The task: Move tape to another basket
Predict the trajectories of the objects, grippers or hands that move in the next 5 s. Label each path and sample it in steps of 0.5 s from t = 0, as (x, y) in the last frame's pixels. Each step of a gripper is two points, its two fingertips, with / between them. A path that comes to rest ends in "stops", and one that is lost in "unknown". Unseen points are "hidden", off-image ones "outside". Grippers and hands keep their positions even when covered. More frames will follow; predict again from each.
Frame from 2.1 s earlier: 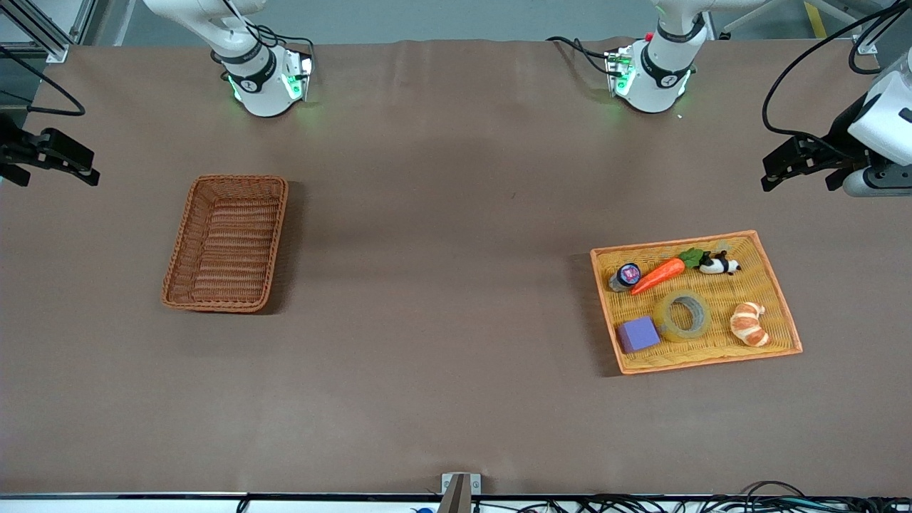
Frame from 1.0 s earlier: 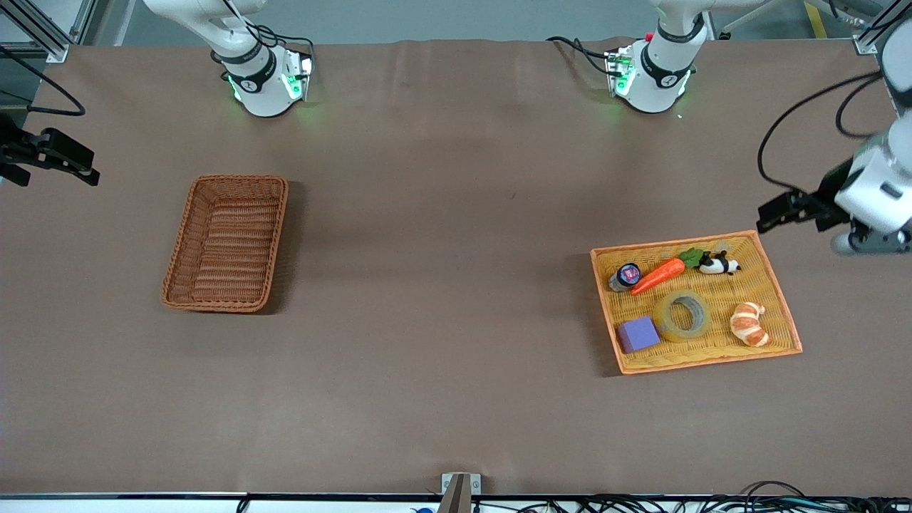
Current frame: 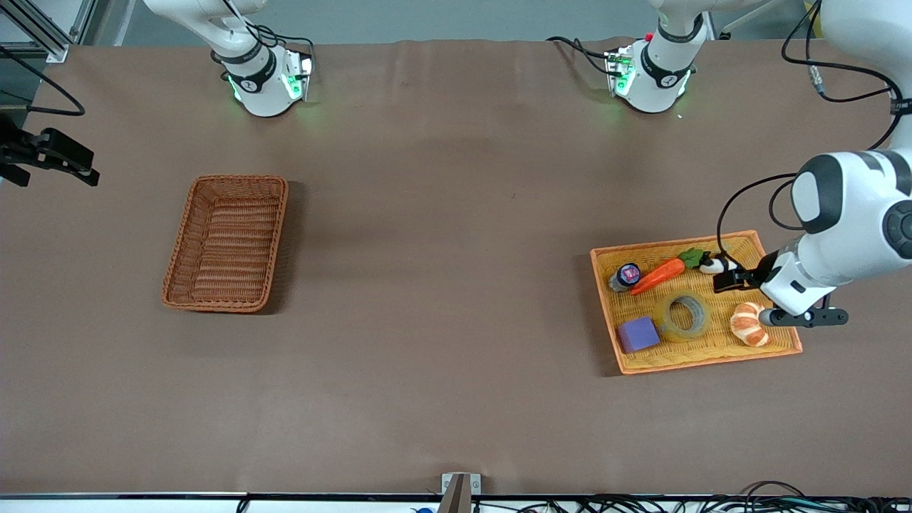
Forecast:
yellowish tape roll: (683, 315) (683, 315) (683, 315) (689, 320) (698, 329) (689, 317) (537, 290) (435, 282) (394, 261) (387, 263) (386, 264)
robot's left gripper: (716, 289)/(759, 288) (696, 304)/(736, 303) (683, 315)/(720, 315) (685, 319)/(708, 319) (705, 333)/(714, 333) (711, 320)/(722, 321) (553, 294)/(563, 296) (449, 281)/(458, 282) (405, 262)/(413, 264) (385, 258)/(405, 264) (416, 262)/(459, 270)
robot's right gripper: (30, 181)/(94, 180) (30, 181)/(94, 180) (30, 181)/(94, 180) (30, 181)/(95, 180) (30, 181)/(95, 180) (30, 181)/(95, 180) (30, 181)/(95, 180) (31, 181)/(95, 180) (31, 181)/(96, 180) (32, 181)/(96, 180) (76, 193)/(137, 188)

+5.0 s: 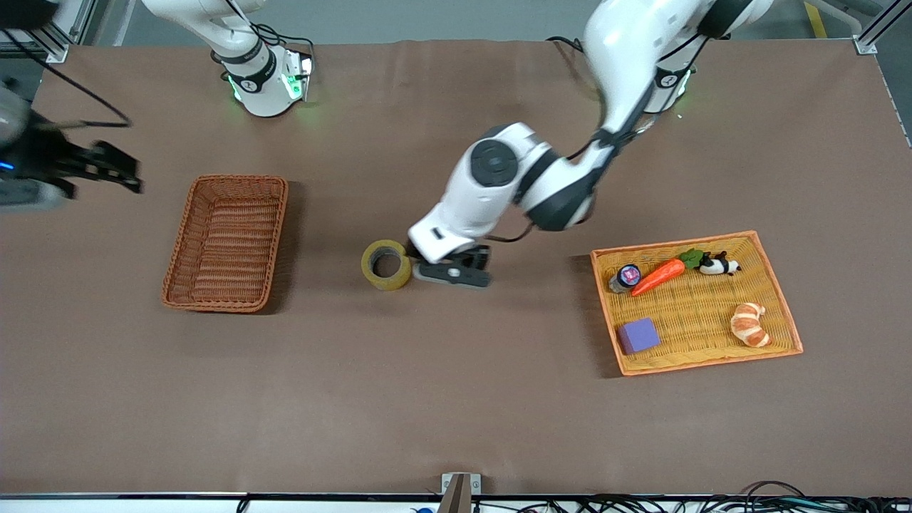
yellowish tape roll: (386, 264) (386, 264) (386, 264) (386, 264) (386, 264) (386, 264) (357, 262) (280, 257) (227, 251) (229, 244) (231, 237)
robot's left gripper: (418, 262)/(461, 270) (569, 263)/(618, 265) (687, 220)/(743, 224) (723, 197)/(782, 199) (710, 206)/(768, 208) (703, 188)/(761, 187) (705, 188)/(764, 187) (706, 190)/(764, 189) (706, 191)/(765, 190) (739, 196)/(797, 194) (728, 194)/(787, 193)
robot's right gripper: (79, 194)/(140, 189) (262, 248)/(310, 242) (343, 263)/(382, 258) (340, 274)/(378, 269) (355, 268)/(391, 262) (352, 276)/(382, 270) (364, 275)/(372, 274) (282, 276)/(292, 275) (188, 254)/(198, 253) (200, 246)/(209, 245) (207, 243)/(216, 242)

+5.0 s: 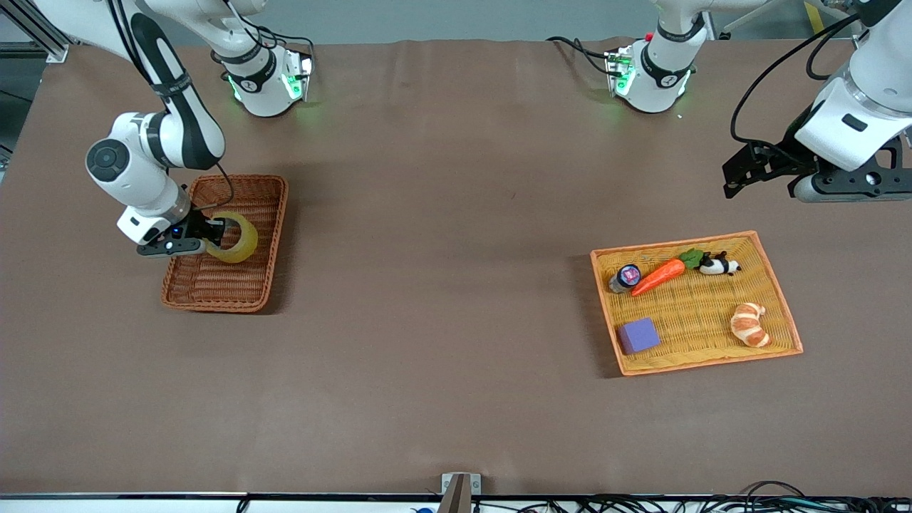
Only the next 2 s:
robot's right gripper: (207, 243)/(216, 242) (190, 248)/(223, 244) (134, 250)/(179, 250) (43, 216)/(102, 218) (7, 177)/(71, 181)

